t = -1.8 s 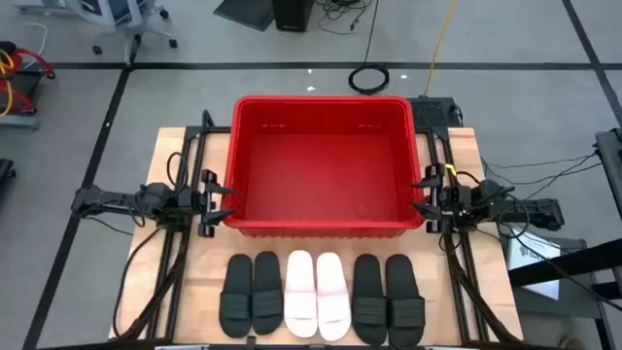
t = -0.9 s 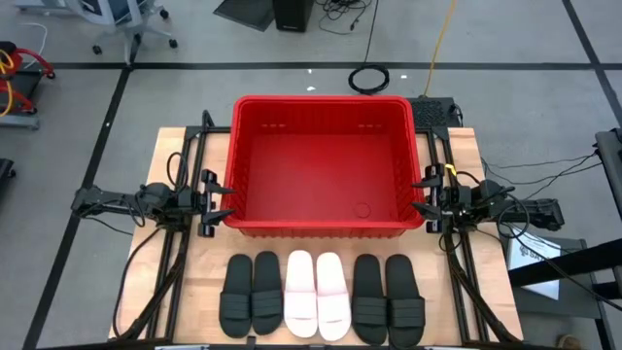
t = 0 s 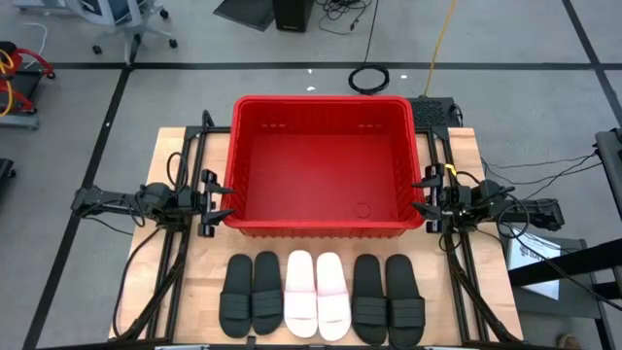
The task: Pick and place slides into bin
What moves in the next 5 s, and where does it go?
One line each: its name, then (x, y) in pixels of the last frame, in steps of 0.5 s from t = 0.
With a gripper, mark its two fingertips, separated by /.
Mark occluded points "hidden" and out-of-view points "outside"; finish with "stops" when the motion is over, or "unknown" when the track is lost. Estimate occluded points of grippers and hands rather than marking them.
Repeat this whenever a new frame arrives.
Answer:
robot's left gripper: (236, 192)/(236, 210) (236, 192)/(236, 210) (236, 192)/(236, 210) (236, 192)/(236, 210) (236, 192)/(236, 210) (236, 192)/(236, 210) (233, 188)/(231, 205) (215, 169)/(214, 185) (206, 156)/(205, 174) (220, 150)/(221, 169) (217, 150)/(218, 168)
robot's right gripper: (410, 203)/(409, 187) (410, 203)/(409, 187) (410, 203)/(409, 187) (410, 203)/(409, 187) (410, 203)/(409, 188) (411, 202)/(409, 187) (411, 202)/(409, 187) (418, 200)/(413, 186) (446, 206)/(439, 190) (425, 215)/(416, 197) (412, 231)/(404, 212)

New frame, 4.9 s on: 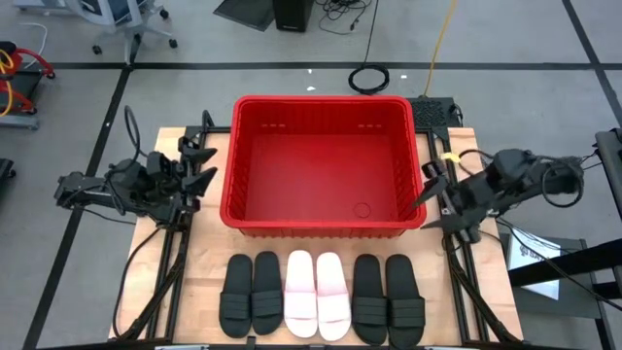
robot's right gripper: (421, 227)/(411, 208) (397, 246)/(393, 228) (403, 279)/(399, 262) (402, 296)/(398, 280) (406, 307)/(403, 294) (407, 309)/(405, 298) (408, 315)/(407, 305) (408, 320)/(406, 314) stops

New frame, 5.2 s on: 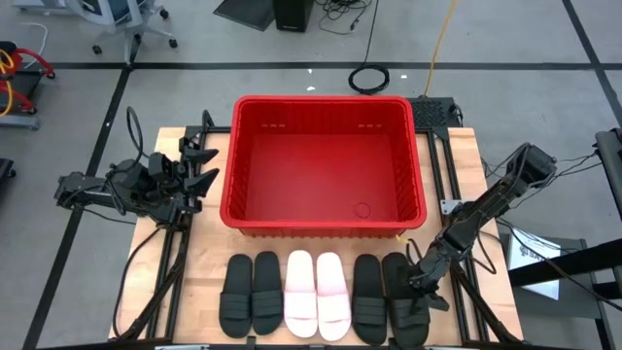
black slide sandal: (406, 301) (404, 300) (398, 298) (389, 295) (380, 292) (373, 267) (366, 223) (375, 178) (380, 166) (382, 171) (384, 183)
robot's right gripper: (411, 316)/(411, 315) (412, 313)/(412, 313) (409, 310)/(408, 310) (407, 312)/(406, 311) (401, 309)/(400, 308) (386, 286)/(386, 285) (374, 239)/(374, 238) (378, 190)/(378, 190) (380, 175)/(380, 174) (383, 181)/(382, 180) (380, 193)/(380, 193)

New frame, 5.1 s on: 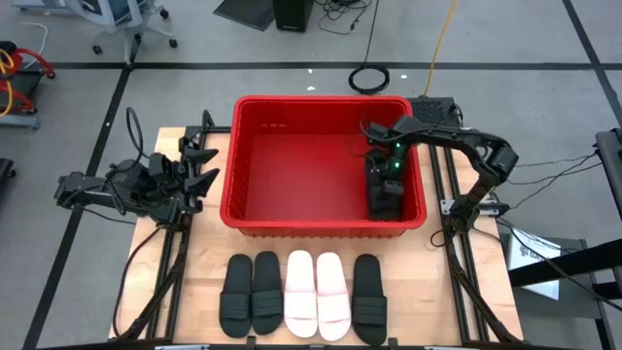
black slide sandal: (384, 186) (383, 190) (382, 194) stops
robot's left gripper: (218, 150)/(219, 169) (219, 151)/(220, 169) (216, 149)/(218, 167) (206, 137)/(213, 155) (206, 134)/(213, 151) (206, 134)/(214, 151) (205, 133)/(214, 149) (205, 133)/(214, 149) (205, 133)/(214, 150) (208, 142)/(212, 161) (217, 153)/(217, 173)
robot's right gripper: (382, 196)/(382, 196) (379, 201)/(379, 201) (380, 205)/(380, 205) (383, 208)/(382, 205) (383, 209)/(383, 203) (382, 204)/(382, 195) (385, 205)/(385, 197) (378, 184)/(379, 173) (367, 161)/(368, 149) (368, 176)/(366, 161) (371, 253)/(361, 238)

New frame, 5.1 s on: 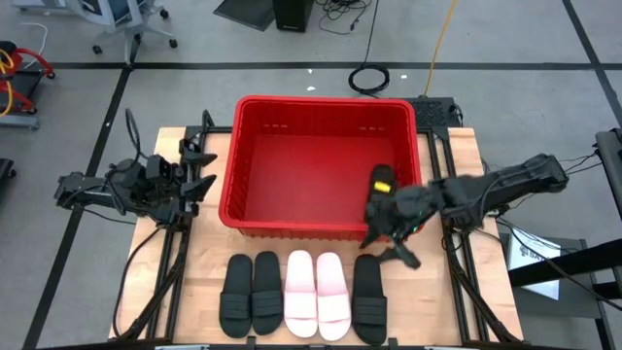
black slide sandal: (369, 300) (369, 300) (369, 300) (369, 300) (370, 301) (370, 302) (370, 301) (370, 296) (367, 277) (367, 216) (374, 136)
robot's left gripper: (217, 157)/(216, 177) (220, 171)/(215, 191) (220, 170)/(215, 190) (221, 170)/(215, 190) (221, 170)/(215, 190) (221, 170)/(215, 190) (221, 170)/(216, 190) (221, 170)/(216, 190) (221, 166)/(217, 185) (221, 159)/(220, 178) (221, 154)/(221, 173)
robot's right gripper: (370, 265)/(361, 251) (378, 300)/(370, 288) (376, 312)/(370, 298) (373, 310)/(369, 297) (375, 319)/(371, 308) (373, 314)/(372, 313) (372, 309)/(371, 308) (381, 308)/(381, 307) (385, 282)/(385, 282) (385, 234)/(385, 234) (383, 149)/(383, 149)

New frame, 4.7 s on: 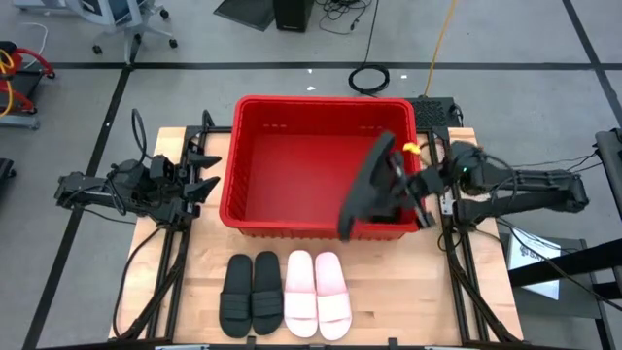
black slide sandal: (367, 187) (378, 102) (380, 101) (381, 139) (381, 161) stops
robot's left gripper: (221, 158)/(220, 177) (221, 151)/(223, 169) (217, 146)/(221, 165) (216, 144)/(221, 162) (216, 144)/(221, 162) (216, 144)/(221, 162) (216, 144)/(221, 162) (216, 144)/(221, 162) (216, 143)/(221, 162) (215, 143)/(221, 161) (214, 154)/(215, 174)
robot's right gripper: (381, 200)/(381, 200) (381, 120)/(381, 120) (380, 115)/(380, 115) (382, 153)/(382, 152) (385, 167)/(385, 167) (383, 164)/(383, 164) (383, 160)/(384, 154) (386, 147)/(388, 135) (369, 123)/(373, 110) (351, 115)/(357, 101) (334, 163)/(334, 148)

